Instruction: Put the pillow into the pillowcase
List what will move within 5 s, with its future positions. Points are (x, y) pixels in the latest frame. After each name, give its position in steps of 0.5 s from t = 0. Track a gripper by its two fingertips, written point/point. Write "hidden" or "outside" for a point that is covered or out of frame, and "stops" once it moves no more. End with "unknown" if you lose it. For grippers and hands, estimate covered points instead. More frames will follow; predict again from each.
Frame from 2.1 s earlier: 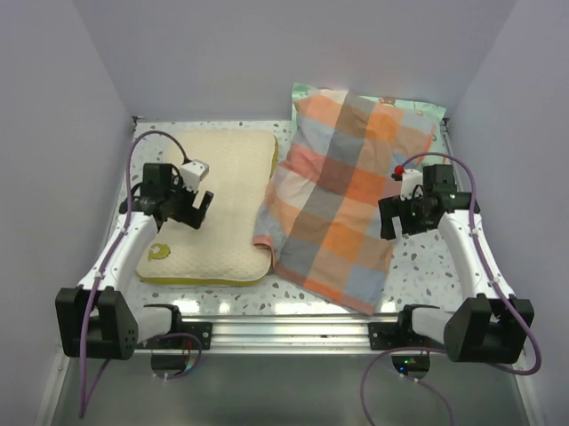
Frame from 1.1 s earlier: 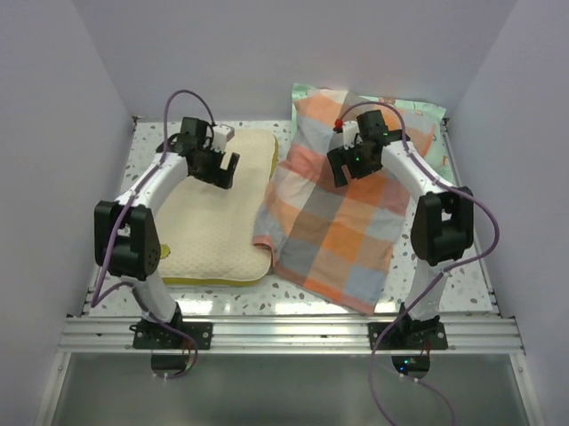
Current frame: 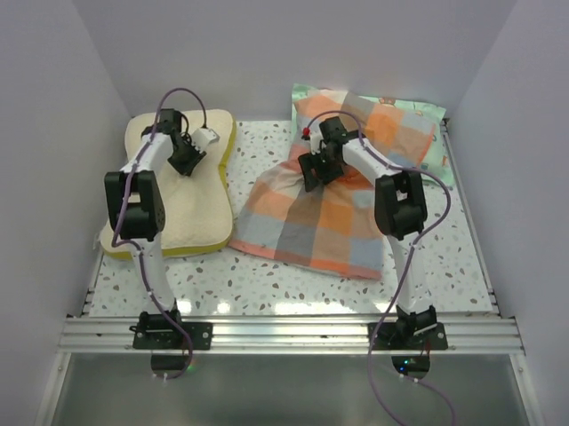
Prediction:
cream pillow with yellow edge: (174, 184) (172, 209) stops
robot's left gripper: (188, 170)/(192, 175) (185, 192)/(188, 212) (214, 176)/(226, 200) (281, 197)/(286, 206) (305, 169)/(306, 170) (266, 133)/(282, 148) (211, 185)/(230, 195) (211, 192)/(230, 202) (210, 192)/(229, 202) (186, 177)/(210, 188) (185, 188)/(207, 201)
robot's right gripper: (308, 190)/(325, 184) (308, 196)/(328, 187) (328, 213)/(344, 199) (355, 216)/(364, 209) (371, 228)/(382, 222) (321, 213)/(329, 203) (304, 247)/(309, 238) (301, 253)/(306, 244) (303, 241)/(303, 240) (319, 208)/(319, 208) (330, 201)/(330, 201)

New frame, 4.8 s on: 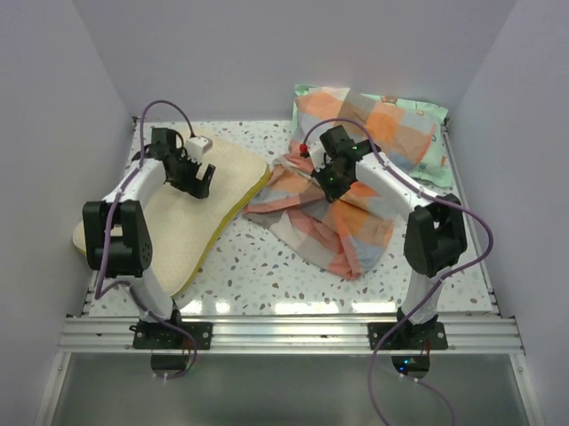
cream pillow with yellow edge: (172, 210) (171, 209) (185, 219) (220, 247) (238, 253) (237, 234) (232, 224) (228, 218) stops
orange and grey checked pillowcase: (343, 180) (343, 180) (345, 178) (350, 172) (352, 170) (353, 170) (352, 167) (349, 164) stops
robot's left gripper: (185, 183)/(208, 195) (197, 193)/(198, 194) (193, 199)/(193, 199) (226, 244)/(226, 244) (251, 250)/(251, 250) (255, 217)/(255, 217) (246, 203)/(247, 203) (248, 196)/(259, 220) (275, 233)/(276, 254) (278, 234)/(279, 239) (278, 231)/(279, 235)
robot's right gripper: (329, 201)/(329, 200) (327, 201)/(327, 201) (321, 198)/(322, 198) (318, 170)/(318, 170) (315, 171)/(316, 171) (326, 192)/(326, 192) (311, 193)/(311, 193) (305, 197)/(305, 197) (302, 204)/(314, 202) (325, 231)/(340, 228) (326, 229)/(326, 229)

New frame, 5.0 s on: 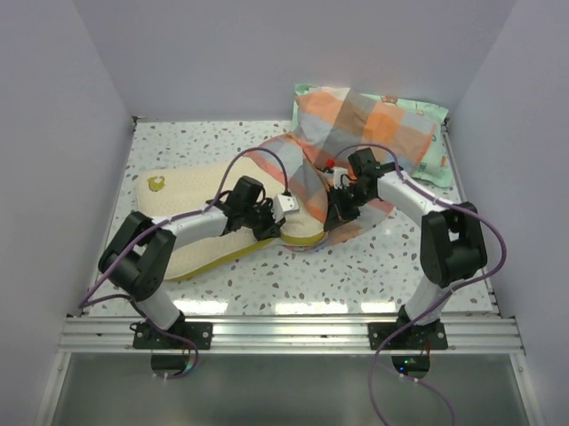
cream pillow with yellow edge: (228, 215) (228, 214) (236, 216) (239, 218) (240, 217) (251, 212) (252, 200) (249, 200) (253, 224) (254, 234) (254, 234)
orange and grey checked pillowcase: (348, 162) (347, 160) (348, 155) (346, 159) (344, 158) (346, 151) (343, 145) (340, 140) (332, 166) (331, 177) (333, 176)
robot's left gripper: (278, 230)/(279, 234) (276, 226)/(277, 228) (291, 210)/(293, 210) (264, 198)/(274, 212) (246, 243)/(249, 265) (272, 218)/(273, 218) (255, 190)/(255, 191) (271, 188)/(271, 189) (277, 234)/(279, 244) (220, 173)/(233, 190) (193, 193)/(213, 202)
robot's right gripper: (325, 229)/(325, 229) (307, 217)/(307, 217) (283, 214)/(283, 214) (288, 215)/(288, 215) (293, 205)/(293, 205) (277, 211)/(277, 211) (289, 185)/(290, 185) (248, 180)/(248, 180) (298, 193)/(315, 191) (283, 142)/(303, 132) (236, 165)/(254, 150)

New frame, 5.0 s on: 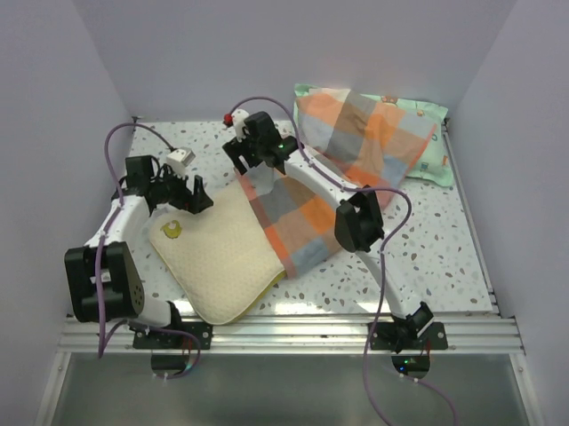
cream pillow with yellow edge: (254, 234) (254, 234) (257, 233) (267, 230) (278, 229) (277, 233) (273, 236) (273, 236) (273, 236) (273, 235) (270, 208)
orange and grey checked pillowcase: (333, 176) (333, 176) (333, 176) (338, 174) (345, 172) (342, 170) (331, 174) (331, 173) (331, 173) (331, 171) (342, 147)
robot's left gripper: (192, 193)/(213, 202) (194, 205)/(214, 211) (209, 210)/(214, 211) (245, 196)/(245, 196) (251, 193)/(251, 193) (237, 207)/(241, 207) (212, 207)/(225, 214) (232, 190)/(244, 211) (277, 242)/(275, 273) (289, 250)/(291, 271) (289, 220)/(289, 220)
robot's right gripper: (236, 165)/(254, 150) (239, 176)/(255, 161) (246, 178)/(246, 178) (241, 150)/(241, 150) (235, 180)/(235, 180) (236, 212)/(239, 212) (276, 167)/(289, 159) (340, 207)/(357, 203) (340, 245)/(358, 249) (335, 251)/(335, 251) (318, 229)/(318, 229)

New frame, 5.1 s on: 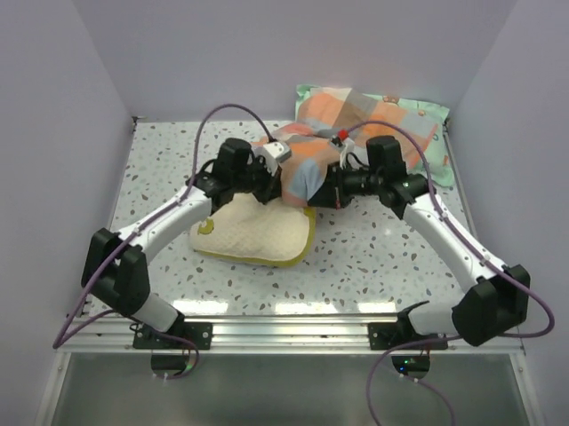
cream pillow with yellow edge: (269, 201) (217, 159) (198, 185) (230, 212) (229, 215) (229, 217) (231, 215) (234, 212) (252, 216) stops
orange and grey checked pillowcase: (345, 140) (317, 139) (307, 146) (298, 161) (295, 165) (296, 167) (281, 166) (266, 165) (285, 159) stops
green cartoon print pillow: (374, 136) (375, 136) (376, 136) (376, 136) (376, 136) (376, 136) (376, 136) (376, 136) (389, 132) stops
robot's left gripper: (285, 191)/(285, 191) (197, 122)/(197, 122) (214, 175)/(214, 175) (245, 222)/(246, 222) (162, 168)/(187, 176) (184, 166)/(200, 172) (201, 184)/(201, 184) (174, 199)/(174, 199) (189, 189)/(201, 188) (179, 199)/(194, 196) (183, 186)/(196, 184)
robot's right gripper: (308, 204)/(308, 204) (235, 133)/(235, 133) (241, 202)/(242, 202) (281, 252)/(283, 251) (275, 182)/(292, 170) (275, 215)/(289, 202) (258, 206)/(273, 192) (263, 186)/(280, 170) (257, 230)/(271, 210) (218, 233)/(237, 212) (231, 228)/(231, 228)

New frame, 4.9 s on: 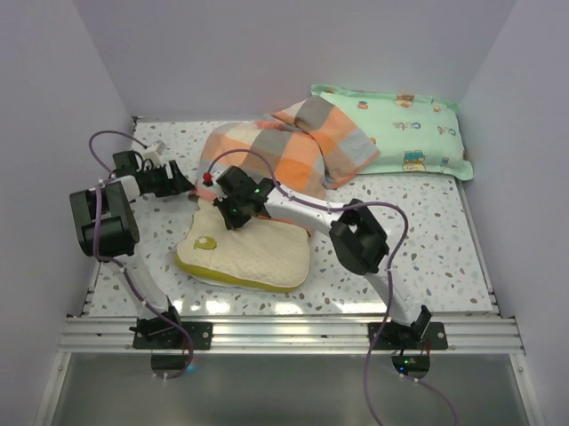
cream pillow with yellow edge: (252, 217) (266, 221) (291, 242) (315, 268) (327, 278) (321, 266) (301, 238) (286, 213) (284, 214) (284, 200) (283, 186)
orange and grey checked pillowcase: (284, 156) (286, 156) (286, 167) (283, 181) (285, 189) (272, 187) (240, 177) (233, 157) (233, 153) (221, 154) (209, 156)
robot's left gripper: (180, 189)/(194, 187) (192, 190)/(203, 188) (208, 213)/(219, 226) (209, 134)/(227, 146) (248, 137)/(263, 144) (235, 150)/(235, 150) (154, 143)/(158, 143) (179, 184)/(200, 202) (198, 210)/(208, 220) (225, 219)/(225, 219) (236, 233)/(236, 233)
robot's right gripper: (229, 227)/(230, 227) (247, 228)/(247, 228) (275, 246)/(276, 245) (305, 280)/(306, 279) (316, 284)/(316, 284) (316, 277)/(316, 276) (285, 243)/(285, 242) (268, 214)/(268, 213) (267, 216)/(267, 216) (261, 209)/(261, 209) (269, 168)/(270, 168)

